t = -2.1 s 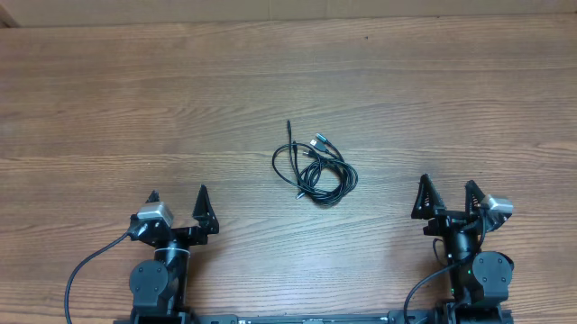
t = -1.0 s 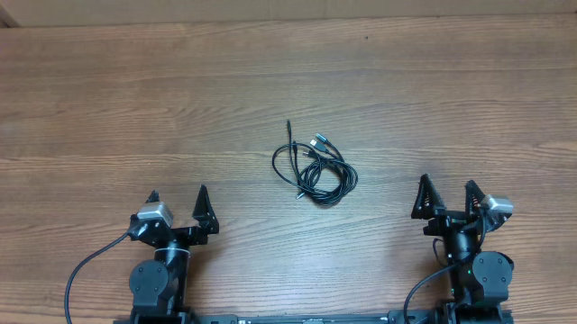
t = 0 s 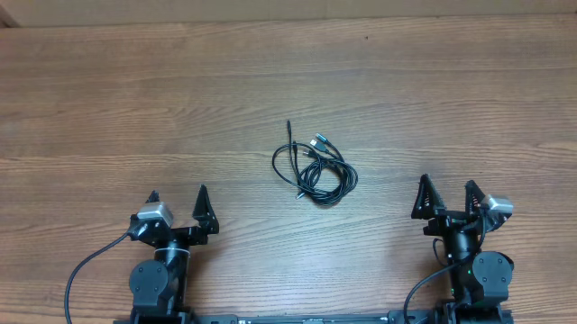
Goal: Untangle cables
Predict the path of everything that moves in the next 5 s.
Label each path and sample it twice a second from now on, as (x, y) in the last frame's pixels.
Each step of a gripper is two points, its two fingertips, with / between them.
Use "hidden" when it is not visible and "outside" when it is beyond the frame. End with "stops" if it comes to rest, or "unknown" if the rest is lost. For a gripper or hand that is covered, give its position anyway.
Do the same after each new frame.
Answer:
robot's left gripper: (158, 194)/(202, 187) (158, 194)/(202, 187) (158, 194)/(202, 187) (158, 194)/(202, 187) (158, 194)/(202, 187) (158, 194)/(202, 187) (158, 194)/(202, 187) (146, 188)/(192, 180) (113, 177)/(168, 169) (129, 116)/(187, 111) (181, 127)/(228, 120)

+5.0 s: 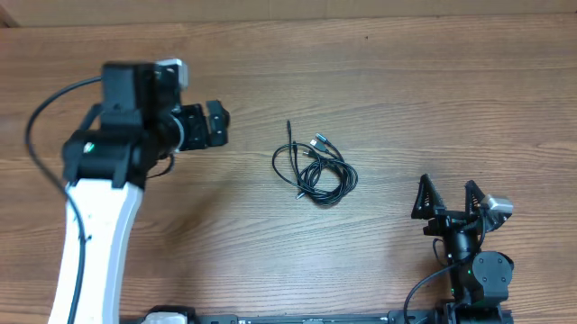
tangled black cable bundle: (319, 170) (319, 170) (319, 170) (319, 170) (319, 170) (319, 171) (319, 172) (315, 161) (307, 151) (300, 142) (297, 138)
robot's left gripper: (181, 127)/(228, 120) (218, 142)/(261, 135) (252, 133)/(252, 133) (263, 156)/(264, 155) (264, 162)/(278, 157) (267, 167)/(281, 163) (272, 175)/(282, 172) (274, 137)/(274, 137) (265, 88)/(265, 88) (271, 96)/(272, 96) (276, 119)/(303, 115)
robot's right gripper: (427, 177)/(468, 182) (427, 177)/(468, 183) (427, 177)/(468, 182) (427, 177)/(468, 182) (427, 177)/(468, 182) (427, 177)/(468, 182) (427, 177)/(468, 182) (427, 177)/(468, 182) (429, 176)/(472, 181) (426, 173)/(472, 167) (442, 138)/(495, 132)

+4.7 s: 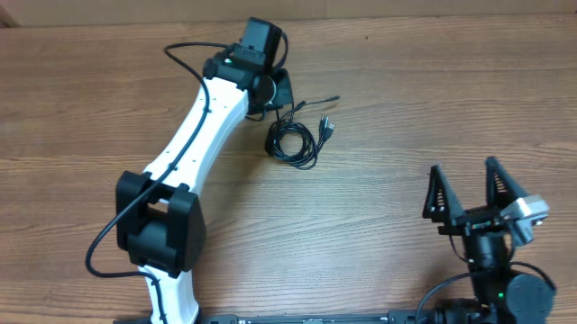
tangled black cable bundle: (298, 138) (297, 138) (297, 139) (297, 139) (297, 139) (297, 139) (298, 134) (304, 111) (315, 97) (328, 99) (332, 104)
robot's left gripper: (277, 99)/(278, 99) (276, 117)/(304, 115) (281, 115)/(286, 115) (278, 130)/(278, 130) (280, 131)/(291, 131) (286, 138)/(296, 142) (290, 153)/(301, 158) (303, 141)/(303, 141) (327, 98)/(327, 98) (345, 95)/(345, 95) (352, 96)/(352, 96)
robot's right gripper: (439, 165)/(490, 156) (434, 119)/(485, 114) (408, 97)/(449, 99) (404, 105)/(415, 108) (399, 116)/(407, 119) (399, 116)/(407, 120) (399, 116)/(407, 120) (397, 121)/(407, 126) (394, 117)/(409, 126) (367, 117)/(381, 125) (361, 108)/(371, 116)

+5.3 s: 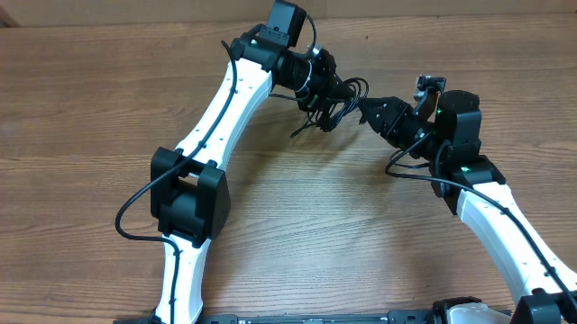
tangled black cable bundle: (334, 105) (336, 105) (338, 104) (344, 127) (343, 150) (358, 154) (368, 157) stops
robot's left gripper: (353, 94)/(353, 94) (354, 87)/(354, 87) (354, 87)/(354, 87) (336, 91)/(354, 76) (331, 98)/(345, 95) (324, 103)/(339, 101) (318, 101)/(334, 100) (317, 101)/(334, 100) (317, 101)/(334, 100) (316, 101)/(334, 100) (312, 100)/(331, 100)
robot's right gripper: (361, 105)/(370, 112) (341, 113)/(351, 119) (349, 116)/(349, 116) (358, 118)/(358, 118) (361, 117)/(361, 117) (380, 133)/(380, 133) (408, 142)/(409, 143) (403, 123)/(422, 134) (377, 127)/(392, 131) (383, 144)/(397, 148) (387, 148)/(387, 148)

